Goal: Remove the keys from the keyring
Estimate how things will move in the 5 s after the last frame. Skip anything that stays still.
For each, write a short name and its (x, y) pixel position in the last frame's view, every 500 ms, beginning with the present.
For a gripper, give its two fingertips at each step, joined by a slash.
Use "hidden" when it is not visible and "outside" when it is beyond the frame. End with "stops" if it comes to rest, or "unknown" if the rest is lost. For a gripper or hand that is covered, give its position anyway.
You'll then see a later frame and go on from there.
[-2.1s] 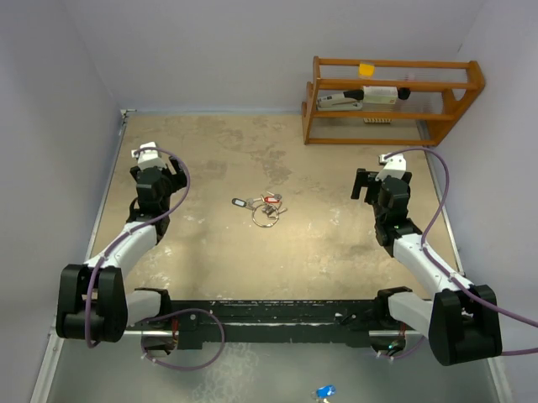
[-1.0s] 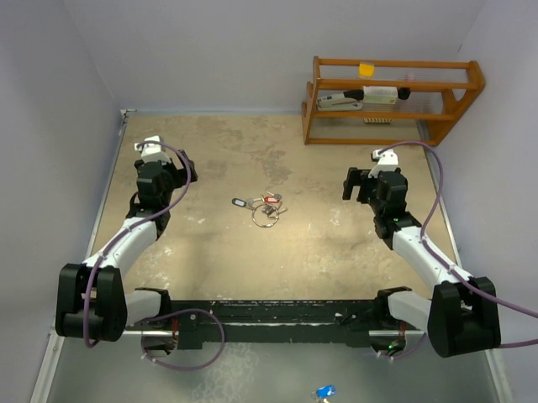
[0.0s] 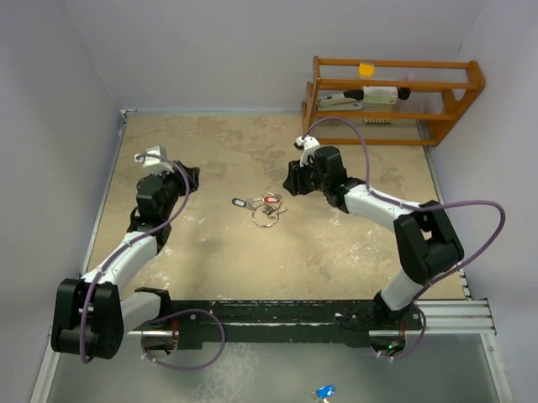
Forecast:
metal keyring with tagged keys: (263, 209) (263, 209) (263, 209) (263, 209) (263, 209) (263, 209) (263, 209) (266, 205) (277, 181) (272, 190) (277, 184)
robot's left gripper: (186, 171)/(197, 168) (189, 173)/(200, 171) (189, 175)/(200, 173) (190, 175)/(201, 173) (190, 175)/(202, 173) (191, 175)/(202, 173) (191, 175)/(202, 173) (192, 175)/(203, 173) (208, 173)/(219, 174) (249, 178)/(260, 187) (258, 172)/(270, 185)
robot's right gripper: (284, 185)/(292, 182) (280, 197)/(285, 196) (278, 198)/(283, 197) (278, 197)/(283, 196) (278, 199)/(282, 198) (278, 200)/(282, 199) (280, 201)/(282, 200) (282, 197)/(282, 197) (275, 167)/(275, 167) (280, 154)/(280, 154) (280, 154)/(280, 154)

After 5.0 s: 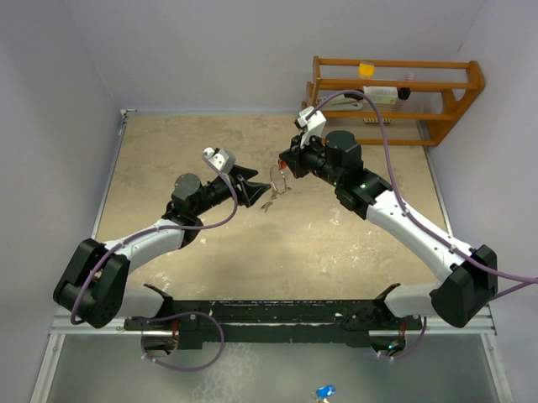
metal keyring with tagged keys: (277, 184) (281, 178) (283, 176) (280, 184) (278, 186) (268, 191) (263, 175) (255, 168) stops
robot's left gripper: (258, 172)/(270, 184) (263, 166)/(275, 179) (274, 164)/(280, 172) (279, 170)/(279, 171) (277, 175)/(278, 176) (268, 180)/(269, 181) (266, 144)/(267, 145) (257, 147)/(258, 148) stops
robot's right gripper: (280, 154)/(280, 154) (279, 155)/(279, 155) (277, 156)/(277, 156) (277, 155)/(277, 155) (277, 157)/(282, 154) (281, 159)/(290, 153) (289, 194)/(297, 188) (281, 182)/(292, 173) (271, 176)/(282, 167) (266, 172)/(276, 164) (262, 172)/(272, 163)

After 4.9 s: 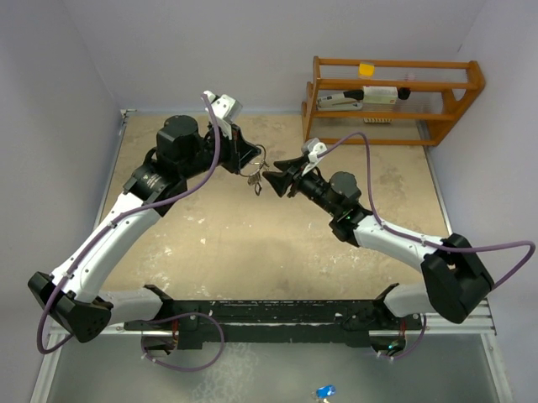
metal keyring with tagged keys: (254, 167) (255, 168) (254, 167) (281, 183) (288, 182) (286, 179) (276, 186) (273, 186) (274, 189) (272, 189) (269, 189)
robot's left gripper: (259, 149)/(261, 150) (260, 149)/(261, 150) (259, 150)/(261, 151) (254, 146)/(263, 151) (256, 157)/(264, 163) (260, 158)/(268, 165) (257, 167)/(265, 178) (259, 162)/(271, 179) (257, 158)/(273, 176) (264, 161)/(281, 179) (260, 160)/(275, 174)
robot's right gripper: (263, 172)/(273, 163) (260, 171)/(267, 164) (264, 170)/(264, 170) (277, 171)/(277, 171) (287, 145)/(288, 145) (285, 156)/(285, 156) (285, 164)/(285, 164) (281, 160)/(281, 160) (275, 170)/(275, 170) stops

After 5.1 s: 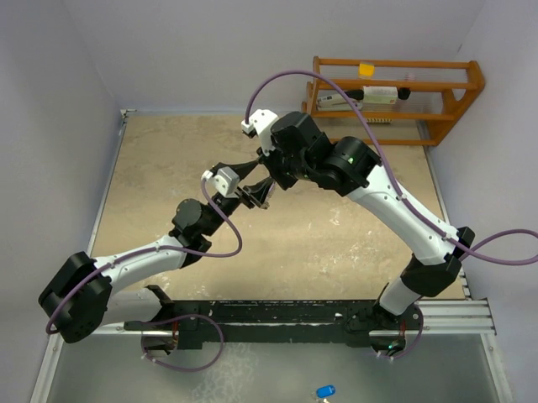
robot's left gripper: (260, 161)/(275, 173) (264, 163)/(274, 172) (268, 166)/(273, 171) (266, 171)/(273, 177) (263, 166)/(276, 176) (263, 164)/(276, 175) (268, 169)/(272, 172) (268, 172)/(270, 174) (273, 170)/(275, 172) stops

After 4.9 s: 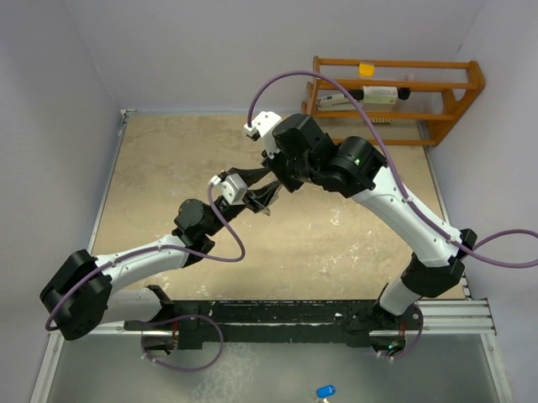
metal keyring with tagged keys: (271, 194) (274, 195) (274, 192) (275, 192) (271, 192) (281, 196) (288, 198) (288, 200) (286, 201) (285, 200) (281, 197)
robot's left gripper: (275, 167)/(283, 177) (277, 170)/(283, 176) (276, 171)/(279, 174) (277, 172)/(278, 173) (270, 168)/(278, 176) (264, 173)/(275, 185) (266, 174)/(274, 186) (279, 178)/(288, 202) (282, 179)/(292, 203) (275, 174)/(288, 197) (273, 174)/(284, 193)
robot's right gripper: (281, 173)/(281, 173) (279, 172)/(279, 172) (278, 174)/(278, 174) (278, 174)/(278, 174) (278, 173)/(278, 173) (284, 172)/(284, 172) (295, 180)/(295, 180) (294, 181)/(294, 180) (290, 182)/(290, 182) (289, 182)/(289, 182) (285, 180)/(285, 180)

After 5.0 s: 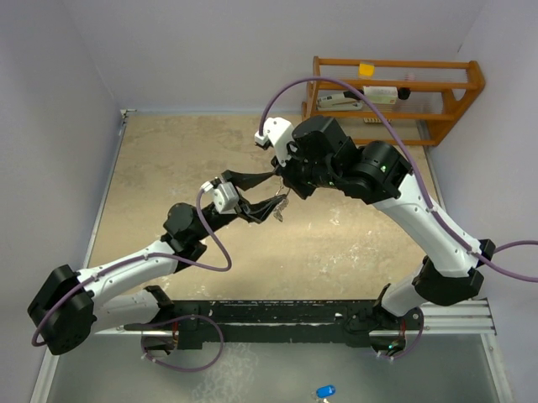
metal keyring with tagged keys: (282, 197) (278, 199) (275, 200) (269, 197) (270, 199) (271, 201) (270, 201) (266, 200) stops
robot's left gripper: (274, 174)/(285, 193) (270, 179)/(279, 191) (265, 176)/(274, 186) (270, 181)/(274, 186) (268, 179)/(272, 183) stops
robot's right gripper: (285, 180)/(285, 180) (280, 182)/(280, 182) (275, 179)/(275, 179) (272, 177)/(272, 177) (271, 179)/(271, 179) (271, 180)/(271, 180) (271, 180)/(271, 180) (270, 180)/(271, 180) (270, 180)/(271, 180) (271, 180)/(271, 180) (275, 178)/(275, 178)

